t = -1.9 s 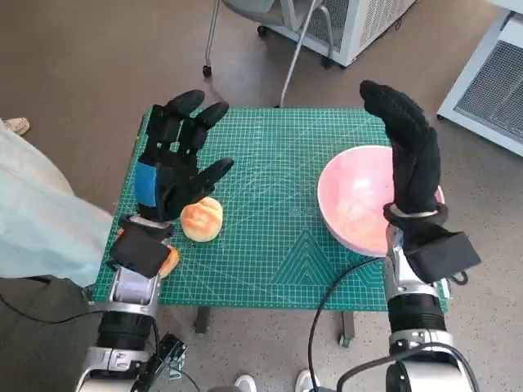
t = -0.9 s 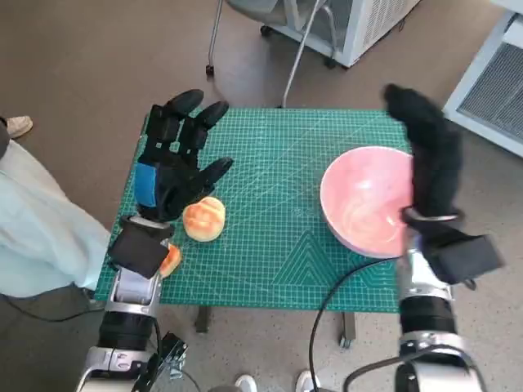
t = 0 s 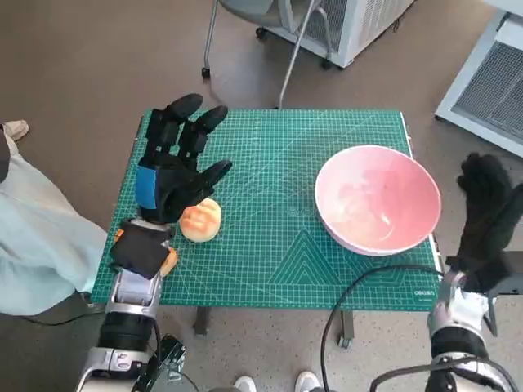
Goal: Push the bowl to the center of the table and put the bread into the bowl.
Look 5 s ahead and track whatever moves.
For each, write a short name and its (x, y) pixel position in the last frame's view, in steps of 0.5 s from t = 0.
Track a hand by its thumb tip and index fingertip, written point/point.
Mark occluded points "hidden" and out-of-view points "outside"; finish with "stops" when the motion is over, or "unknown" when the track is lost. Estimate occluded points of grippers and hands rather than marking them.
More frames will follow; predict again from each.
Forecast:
pink bowl: (380, 201) (362, 200) (344, 199) (325, 198) (307, 195) (290, 193) stops
left: (230, 163)/(226, 108) (225, 163)/(221, 109) (220, 164)/(215, 109) (215, 164)/(210, 110) (205, 168)/(200, 115) (196, 171)/(189, 121) (169, 197)/(174, 143) (138, 228)/(159, 171) (107, 259)/(143, 198) (112, 266)/(153, 209) (126, 266)/(169, 217)
right: (521, 186)/(490, 157) (494, 177)/(462, 153) (467, 168)/(433, 149) (440, 158)/(404, 145) (421, 148)/(385, 137) (402, 138)/(366, 129) (397, 133)/(354, 116) (396, 129)/(343, 102) (396, 125)/(332, 89) (398, 128)/(331, 89) (402, 132)/(333, 93)

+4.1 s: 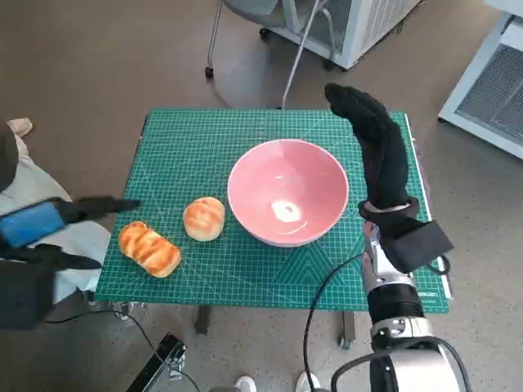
long ridged bread: (149, 249) (149, 249) (149, 249) (148, 250) (143, 259) (139, 263) stops
left: (101, 265)/(140, 203) (115, 266)/(156, 211) (129, 266)/(172, 218) (138, 268)/(179, 234) (137, 262)/(171, 246) (139, 229)/(168, 221) (147, 184)/(170, 175) (148, 177)/(175, 154) (145, 198)/(180, 155) (142, 229)/(177, 178) (139, 260)/(175, 200)
right: (395, 124)/(330, 86) (399, 129)/(332, 90) (403, 133)/(334, 94) (406, 136)/(336, 96) (408, 136)/(338, 96) (410, 136)/(339, 97) (412, 136)/(341, 97) (416, 137)/(344, 97) (419, 138)/(347, 97) stops

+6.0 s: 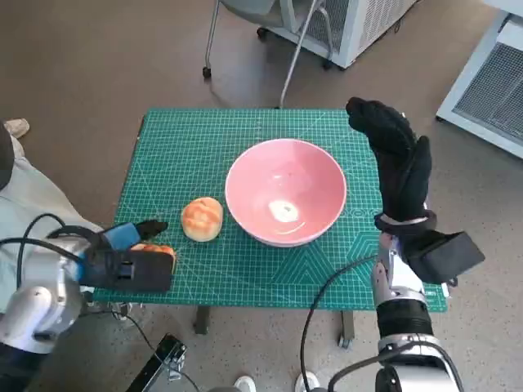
long ridged bread: (139, 262) (136, 252) (135, 253) (135, 213) (144, 165) (218, 148) (271, 164) (279, 181) (286, 198) (286, 206) (285, 208)
left: (145, 273)/(167, 225) (147, 270)/(168, 234) (145, 273)/(168, 244) (142, 237)/(168, 198) (149, 193)/(179, 145) (219, 177)/(254, 131) (265, 188)/(304, 149) (263, 192)/(308, 147) (261, 196)/(311, 145) (224, 191)/(267, 119) (193, 205)/(230, 127)
right: (424, 137)/(352, 100) (424, 137)/(351, 100) (424, 136)/(351, 100) (424, 136)/(351, 99) (424, 136)/(351, 100) (427, 137)/(353, 100) (434, 139)/(360, 101) (438, 141)/(365, 101) (441, 143)/(369, 101) (439, 141)/(367, 101) (433, 138)/(360, 101)

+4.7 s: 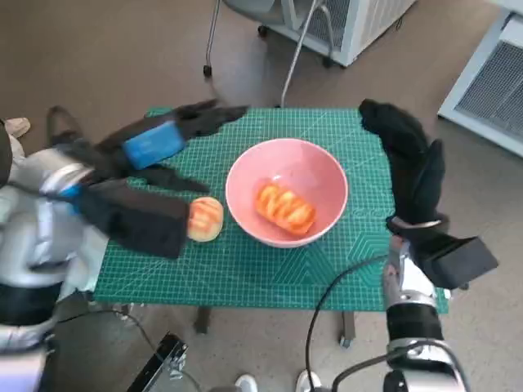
round bread bun: (202, 219) (202, 219) (202, 219) (202, 219) (202, 219) (203, 214) (191, 206) (195, 198) (231, 191) (266, 184) (286, 191)
left: (208, 189)/(248, 109) (185, 213)/(221, 136) (185, 222)/(217, 153) (188, 232)/(220, 179) (197, 234)/(224, 185) (205, 231)/(226, 191) (194, 224)/(217, 194) (196, 217)/(222, 193) (231, 210)/(258, 188) (265, 204)/(294, 182) (285, 210)/(314, 189)

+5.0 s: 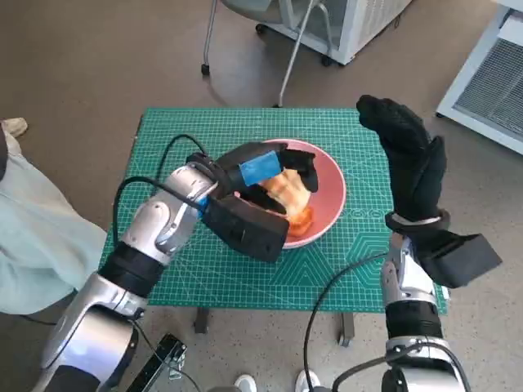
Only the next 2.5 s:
round bread bun: (286, 192) (293, 197) (292, 178) stops
left: (285, 212)/(315, 190) (293, 210)/(328, 166) (286, 195)/(311, 134) (263, 182)/(281, 123) (240, 168)/(251, 113) (217, 155)/(221, 102)
right: (440, 137)/(363, 97) (447, 137)/(369, 96) (448, 134)/(371, 91) (443, 126)/(364, 84) (438, 118)/(357, 77) (433, 109)/(350, 69)

